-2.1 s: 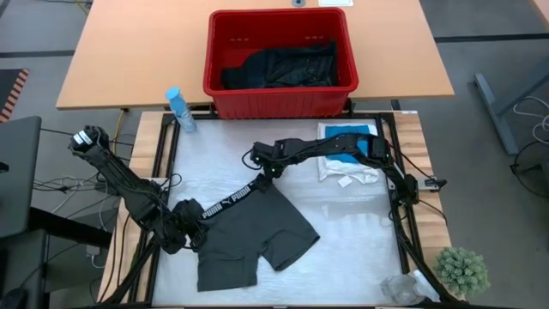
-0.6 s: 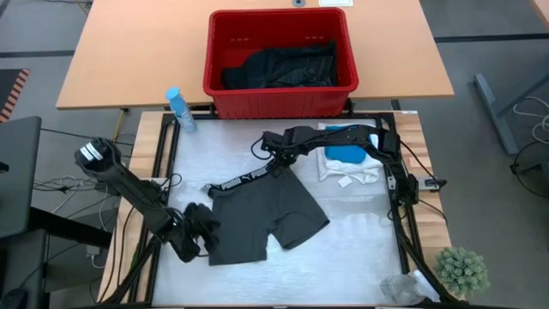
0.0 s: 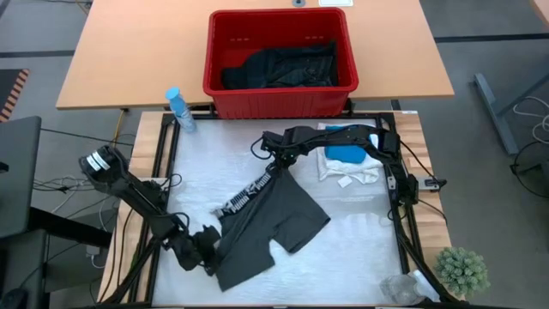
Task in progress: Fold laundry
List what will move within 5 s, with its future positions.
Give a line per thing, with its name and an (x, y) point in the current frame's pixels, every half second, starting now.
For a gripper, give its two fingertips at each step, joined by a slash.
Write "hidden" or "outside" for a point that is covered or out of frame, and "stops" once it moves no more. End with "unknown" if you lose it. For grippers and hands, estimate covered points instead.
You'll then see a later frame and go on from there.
dark grey boxer shorts: (267, 224) (269, 221) (270, 219) (270, 219) (270, 219) (270, 219) (268, 219) (267, 218) (265, 215) (262, 211) (261, 210)
robot's left gripper: (223, 262)/(223, 262) (227, 261)/(227, 261) (220, 205)/(220, 205) (234, 210)/(234, 210) (224, 209)/(224, 209) (217, 187)/(217, 187) (219, 202)/(219, 202) (217, 210)/(217, 210) (213, 200)/(213, 200) (208, 190)/(208, 190) (218, 183)/(218, 183)
robot's right gripper: (284, 162)/(284, 161) (284, 162)/(284, 162) (284, 163)/(285, 163) (284, 163)/(284, 163) (283, 163)/(283, 162) (277, 165)/(278, 164) (277, 162)/(277, 161) (277, 160)/(277, 160) (277, 161)/(278, 161) (277, 159)/(278, 158) (273, 164)/(273, 164)

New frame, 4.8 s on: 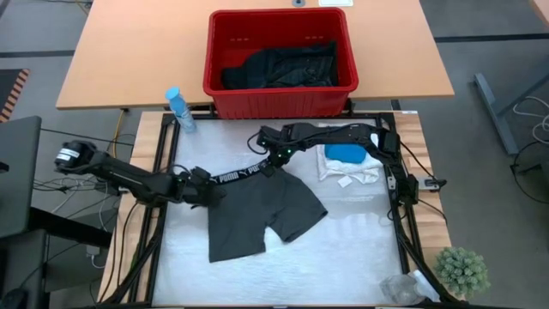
dark grey boxer shorts: (261, 210) (261, 210) (262, 211) (265, 211) (268, 212) (269, 212) (271, 213) (275, 216) (282, 218) (281, 213) (280, 211)
robot's left gripper: (214, 187)/(214, 187) (242, 195)/(242, 195) (259, 216)/(259, 216) (270, 222)/(270, 222) (277, 217)/(277, 217) (243, 224)/(243, 224) (243, 243)/(243, 243) (266, 248)/(266, 248) (253, 234)/(253, 234) (232, 216)/(232, 216) (227, 220)/(227, 220)
robot's right gripper: (273, 163)/(273, 163) (272, 164)/(273, 164) (273, 164)/(273, 164) (277, 167)/(278, 166) (279, 167)/(279, 166) (278, 165)/(278, 165) (277, 166)/(278, 165) (277, 167)/(278, 166) (276, 171)/(276, 170) (278, 155)/(280, 153) (277, 165)/(286, 159)

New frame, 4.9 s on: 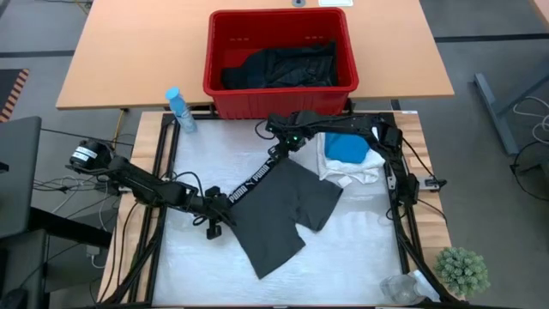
dark grey boxer shorts: (280, 211) (280, 212) (280, 215) (280, 220) (285, 218) (288, 215) (287, 215) (292, 224) stops
robot's left gripper: (227, 219)/(227, 219) (227, 221)/(227, 221) (226, 225)/(226, 225) (228, 238)/(228, 238) (247, 235)/(247, 235) (245, 225)/(245, 225) (242, 222)/(242, 222) (250, 214)/(250, 214) (262, 176)/(263, 180) (262, 162)/(261, 170) (267, 166)/(266, 174)
robot's right gripper: (281, 156)/(290, 150) (281, 229)/(286, 223) (293, 239)/(293, 239) (306, 244)/(307, 244) (318, 223)/(318, 223) (295, 257)/(295, 257) (301, 279)/(301, 279) (315, 290)/(316, 290) (320, 302)/(322, 302) (306, 306)/(311, 304) (297, 304)/(302, 302)

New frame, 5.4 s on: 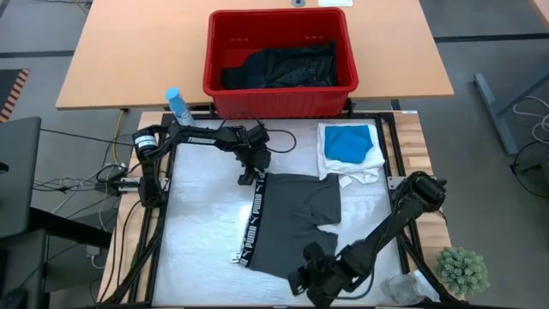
dark grey boxer shorts: (293, 228) (292, 229) (284, 227) (276, 225) (274, 223) stops
robot's left gripper: (264, 172)/(261, 180) (259, 177)/(259, 177) (246, 179)/(246, 179) (237, 177)/(237, 177) (237, 173)/(237, 173) stops
robot's right gripper: (295, 279)/(300, 276) (333, 206)/(340, 205) (318, 171)/(325, 168) (312, 159)/(318, 157) (314, 166)/(320, 165) (327, 157)/(331, 155) (304, 162)/(306, 157) (300, 169)/(302, 158) (306, 180)/(307, 168) (307, 181)/(307, 168) (310, 175)/(311, 167)

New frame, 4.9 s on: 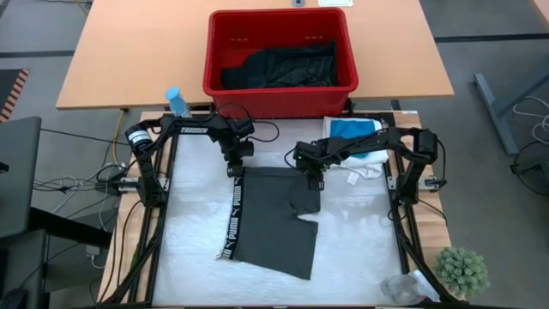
dark grey boxer shorts: (273, 221) (273, 221) (273, 221) (273, 221) (273, 220) (274, 219) (274, 215) (275, 212) (275, 208) (273, 207) (272, 214)
robot's left gripper: (240, 170)/(240, 170) (240, 170)/(240, 170) (240, 169)/(240, 170) (240, 169)/(240, 170) (242, 168)/(242, 168) (242, 168)/(242, 168) (243, 168)/(243, 168) (246, 159)/(246, 159) (244, 154)/(244, 154) (241, 155)/(241, 155) (238, 168)/(238, 168)
robot's right gripper: (310, 177)/(311, 167) (311, 171)/(312, 165) (308, 178)/(309, 173) (307, 167)/(308, 161) (307, 172)/(309, 162) (311, 176)/(313, 166) (313, 170)/(313, 169) (311, 166)/(311, 166) (310, 165)/(310, 165) (308, 176)/(309, 175) (300, 195)/(300, 194)

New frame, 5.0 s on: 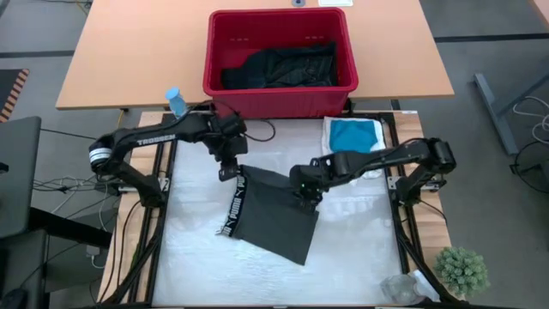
dark grey boxer shorts: (272, 214) (271, 221) (271, 225) (271, 227) stops
robot's left gripper: (238, 168)/(238, 168) (236, 181)/(236, 181) (231, 192)/(231, 192) (228, 209)/(228, 209) (229, 210)/(229, 210) (227, 216)/(225, 219) (228, 214)/(224, 220) (238, 218)/(236, 222) (223, 215)/(221, 218) (221, 196)/(223, 199) (237, 215)/(237, 215)
robot's right gripper: (300, 195)/(300, 194) (303, 212)/(303, 212) (299, 230)/(300, 230) (300, 243)/(300, 242) (299, 246)/(300, 244) (299, 253)/(300, 250) (300, 260)/(302, 251) (286, 228)/(290, 217) (280, 201)/(280, 190) (268, 213)/(264, 205) (254, 212)/(254, 212)

